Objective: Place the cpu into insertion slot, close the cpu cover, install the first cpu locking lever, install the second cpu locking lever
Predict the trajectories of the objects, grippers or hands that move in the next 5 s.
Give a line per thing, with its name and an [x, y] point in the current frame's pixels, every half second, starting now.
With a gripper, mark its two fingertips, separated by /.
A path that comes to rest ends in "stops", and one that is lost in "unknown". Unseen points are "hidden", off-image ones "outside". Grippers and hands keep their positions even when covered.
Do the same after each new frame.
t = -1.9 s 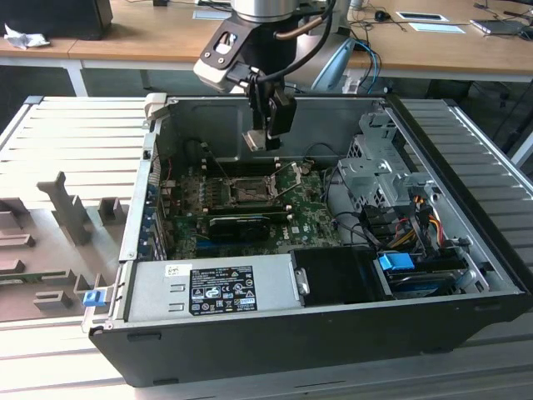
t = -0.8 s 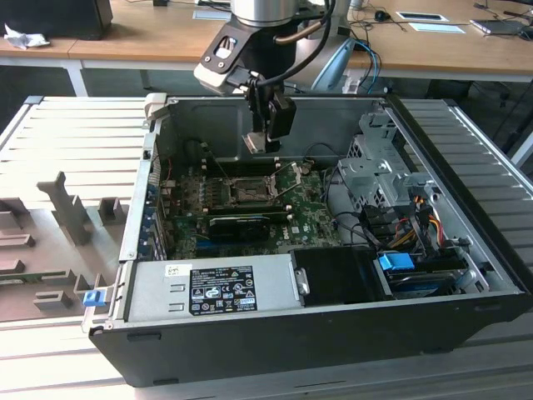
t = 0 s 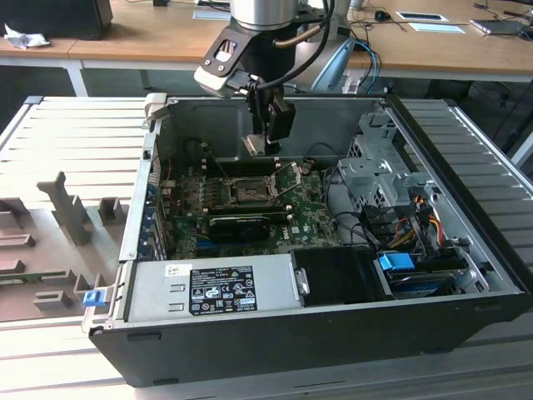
silver square CPU: [258, 145] [257, 146] [257, 147] [257, 148] [257, 148] [257, 150] [257, 152] [257, 155] [256, 157] [256, 159] [256, 161]
gripper: [272, 161]/[261, 143] [272, 162]/[261, 144] [272, 163]/[261, 145] [272, 164]/[261, 146] [271, 165]/[261, 147] [271, 167]/[261, 149] [270, 169]/[261, 151] [270, 172]/[261, 154] stops

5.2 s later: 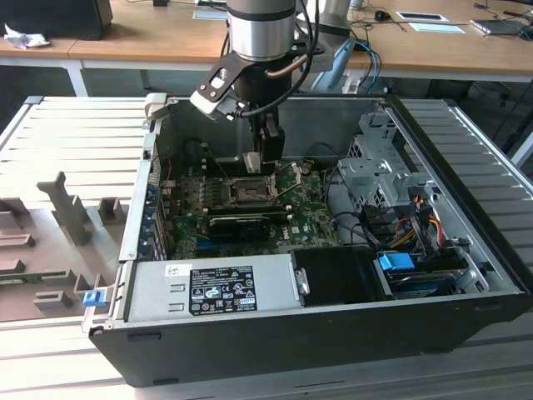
silver square CPU: [256, 162] [256, 167] [256, 171] [256, 176] [257, 178] [257, 178] stops
gripper: [269, 179]/[262, 161] [268, 183]/[263, 164] [267, 188]/[263, 169] [267, 193]/[263, 174] [267, 194]/[263, 175] [267, 195]/[263, 176] stops

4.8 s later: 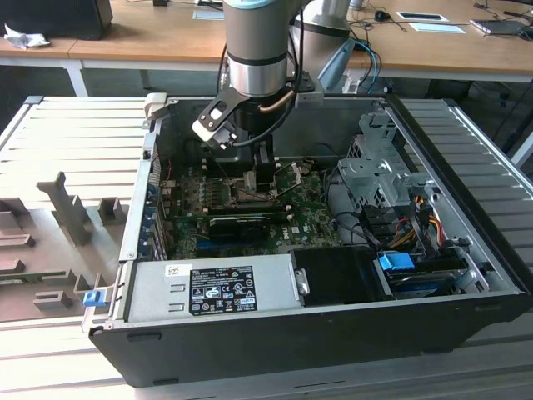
gripper: [265, 198]/[262, 180] [265, 198]/[261, 180] [264, 198]/[261, 180] [264, 196]/[261, 179] [263, 196]/[259, 179] [260, 200]/[257, 182] [258, 201]/[254, 184] [257, 204]/[254, 187] stops

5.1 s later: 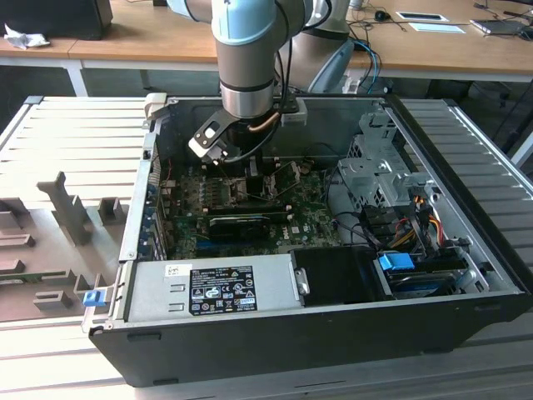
gripper: [256, 206]/[254, 189] [256, 207]/[253, 187] [256, 206]/[253, 186] [256, 204]/[253, 184] [256, 202]/[253, 182] [256, 198]/[254, 186] [255, 192]/[255, 190] [255, 189]/[255, 189] stops

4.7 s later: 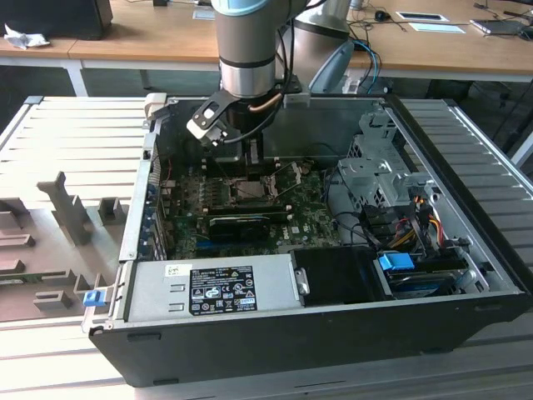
gripper: [255, 187]/[255, 186] [259, 185]/[259, 185] [260, 185]/[260, 185] [261, 182]/[261, 182] [261, 179]/[261, 179] [261, 178]/[261, 177] [263, 177]/[263, 176] [267, 176]/[267, 176] [272, 176]/[272, 176] [273, 175]/[273, 174] [277, 174]/[277, 174]

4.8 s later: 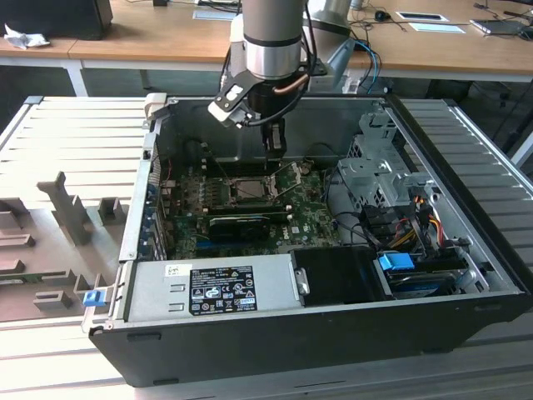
gripper: [274, 174]/[274, 174] [277, 173]/[277, 173] [279, 172]/[279, 172] [284, 172]/[284, 171] [288, 171]/[288, 171] [290, 171]/[290, 170] [295, 170]/[295, 170] [298, 170]/[298, 170] [301, 170]/[301, 170] stops

